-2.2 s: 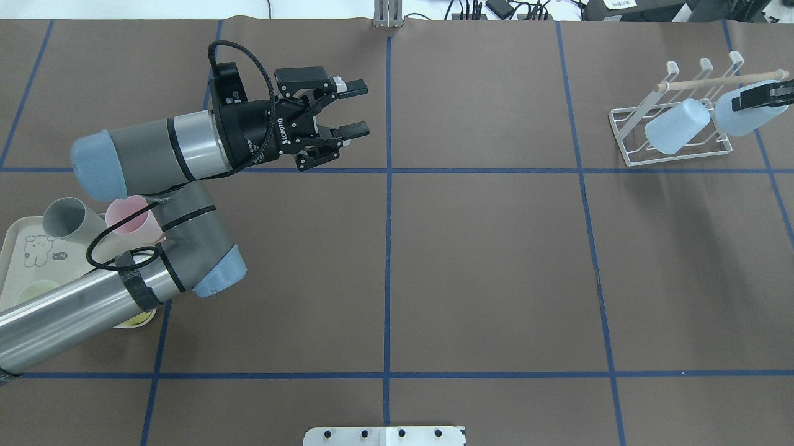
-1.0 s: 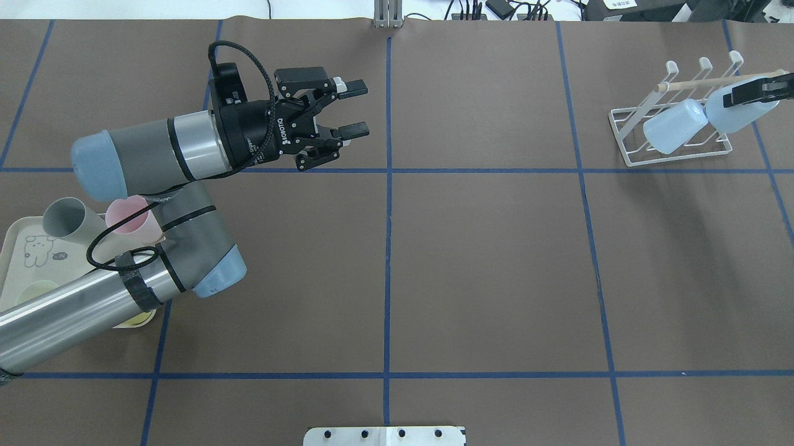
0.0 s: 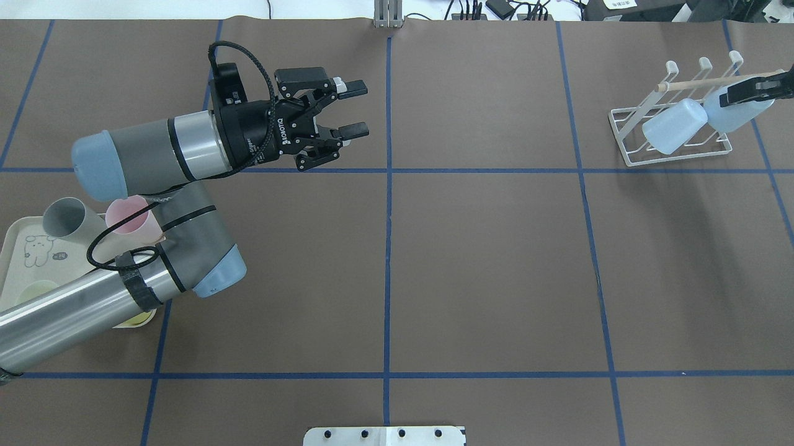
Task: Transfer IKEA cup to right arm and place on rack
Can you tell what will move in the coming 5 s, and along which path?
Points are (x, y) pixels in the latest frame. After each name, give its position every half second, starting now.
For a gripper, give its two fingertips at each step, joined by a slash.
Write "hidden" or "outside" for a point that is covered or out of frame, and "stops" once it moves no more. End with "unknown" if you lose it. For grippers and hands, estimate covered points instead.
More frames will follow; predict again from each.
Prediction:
light blue cup: (736, 108) (728, 112) (721, 117) (717, 119) stops
robot's left gripper: (368, 126)/(367, 88) (368, 126)/(367, 88) (369, 126)/(367, 88) (368, 125)/(366, 87) (298, 126)/(294, 97) (148, 98)/(151, 85) (21, 131)/(45, 136) outside/(28, 176) (16, 194)/(44, 198) (42, 219)/(68, 222) (52, 225)/(53, 225)
robot's right gripper: (721, 101)/(754, 98) (721, 106)/(754, 102) (718, 108)/(751, 105) (712, 106)/(756, 102) (710, 97)/(756, 95) (719, 103)/(765, 104) (719, 113)/(764, 114) (721, 120)/(765, 121) (715, 126)/(759, 127) stops

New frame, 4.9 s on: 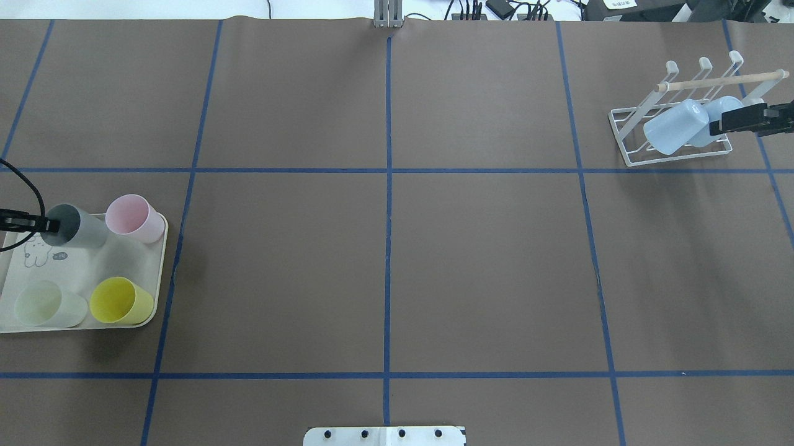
gray cup: (73, 227) (24, 199) (36, 172) (91, 144) (236, 138) (354, 129) (358, 97) (358, 51) (369, 45) (387, 50) (399, 55)
robot's left gripper: (54, 225)/(57, 225) outside outside (62, 142)/(63, 142) (243, 151)/(244, 150) (337, 143)/(338, 142) (344, 101)/(343, 99) (349, 72)/(348, 70) (365, 77)/(364, 75) (379, 83)/(379, 80) (388, 86)/(388, 84)
robot's right gripper: (710, 129)/(754, 130) (710, 129)/(754, 130) (697, 131)/(740, 130) (629, 144)/(668, 151) (542, 148)/(576, 168) (468, 111)/(497, 157) (429, 42)/(447, 116) (412, 29)/(423, 110) (414, 18)/(420, 102) (415, 14)/(420, 99) (416, 11)/(420, 96)

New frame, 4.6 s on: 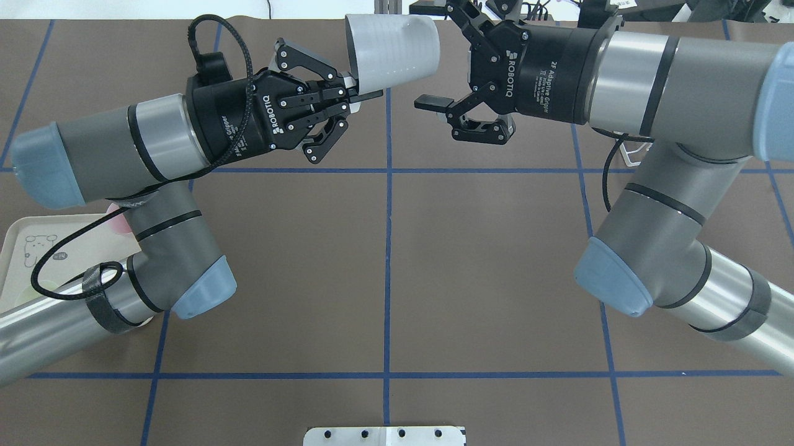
gray cup: (392, 52) (402, 56) (410, 58) (414, 58) (414, 58) (438, 69) (499, 87) (650, 68) (759, 97) (788, 111) (792, 103)
robot's left gripper: (382, 85)/(381, 83) (391, 87)/(390, 85) (398, 93)/(397, 91) (400, 93)/(400, 91) (401, 101)/(399, 83) (387, 123)/(382, 73) (364, 137)/(361, 93) (360, 140)/(358, 97) stops
robot's right gripper: (415, 13)/(420, 98) (416, 11)/(420, 96) (416, 10)/(420, 95) (415, 12)/(419, 93) (410, 22)/(412, 84) (413, 20)/(415, 82) (469, 53)/(477, 98) (606, 43)/(629, 68) (735, 71)/(771, 72) (775, 97)/outside (776, 89)/outside

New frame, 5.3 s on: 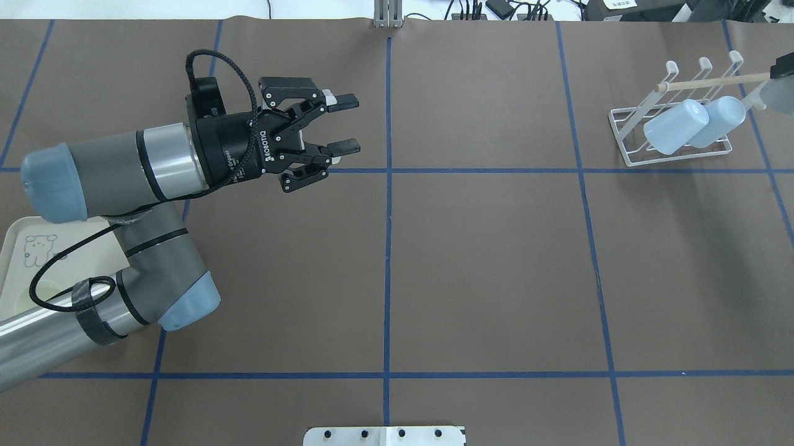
gray cup: (789, 92) (787, 94) (782, 95) (778, 95) (776, 97) (775, 100) (774, 105) (772, 107) (764, 112) (752, 117) (754, 115)
robot's left gripper: (359, 142)/(357, 101) (359, 142)/(357, 101) (358, 143)/(357, 102) (359, 143)/(357, 102) (359, 143)/(357, 102) (359, 143)/(357, 102) (359, 143)/(357, 102) (358, 142)/(357, 102) (357, 144)/(355, 104) (356, 143)/(355, 104) (299, 143)/(303, 116)
robot's right gripper: (772, 73)/outside (773, 75)/outside (768, 79)/outside (759, 75)/outside (758, 77)/outside (757, 82)/(793, 78) (755, 87)/(792, 84) (751, 91)/(787, 87) (748, 92)/(784, 89) (744, 92)/(793, 87) (734, 77)/(784, 76)

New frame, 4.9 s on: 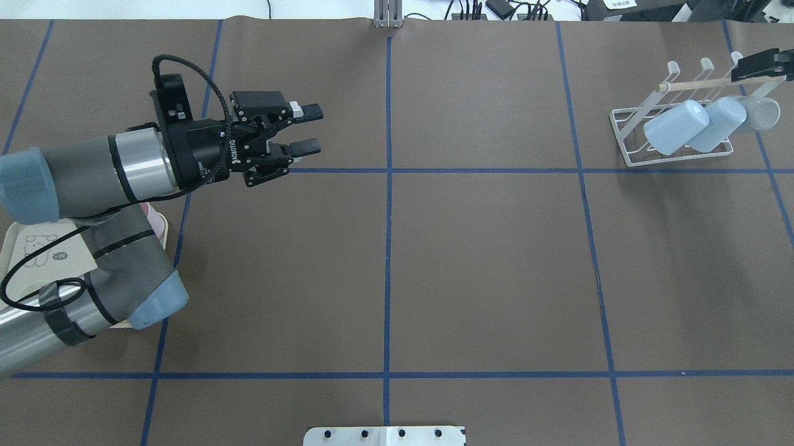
cream white cup: hidden (51, 305) (51, 305) (51, 305) (51, 305) (52, 305) (47, 291) (32, 256) (18, 220) (169, 142) (302, 76)
robot's left gripper: (316, 143)/(318, 113) (184, 136)/(196, 122) (54, 184)/(80, 183) outside/(22, 246) outside/(37, 283) (10, 298)/(45, 300) (29, 304)/(34, 304) outside outside (138, 150)/(139, 149) (294, 101)/(294, 99)
robot's right gripper: (736, 80)/(786, 77) (736, 81)/(785, 84) (735, 85)/(785, 87) (734, 88)/(783, 90) (732, 91)/(782, 93) (732, 92)/(781, 94) (732, 93)/(781, 95) (721, 93)/(769, 95) (641, 94)/(686, 101) (525, 106)/(567, 127) (433, 74)/(467, 126)

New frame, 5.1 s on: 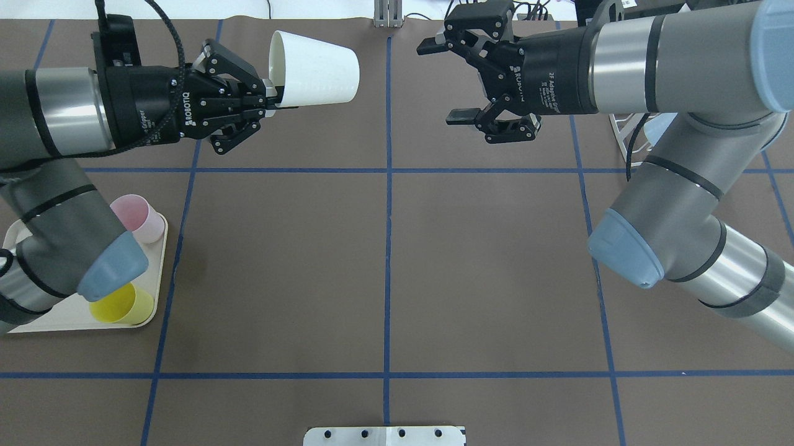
cream white cup: (314, 69) (324, 66) (346, 69) (369, 72) (386, 74) (391, 72) (397, 71) (400, 72) (417, 75) (434, 78) (475, 64)
robot's left gripper: (298, 99)/(298, 97) (322, 92)/(321, 91) (358, 99)/(357, 97) (371, 105)/(371, 103) (377, 106)/(377, 104) (382, 105)/(382, 103) (389, 104)/(389, 102) (392, 110)/(390, 98) (392, 124)/(385, 81) (382, 118)/(375, 76) (373, 120)/(366, 79)
robot's right gripper: (429, 68)/(461, 123) (419, 21)/(434, 99) (421, 8)/(428, 92) (421, 7)/(428, 93) (424, 9)/(429, 95) (424, 14)/(429, 99) (422, 17)/(427, 99) (418, 28)/(420, 90) (419, 29)/(421, 90) (438, 34)/(437, 94) (485, 32)/(482, 87)

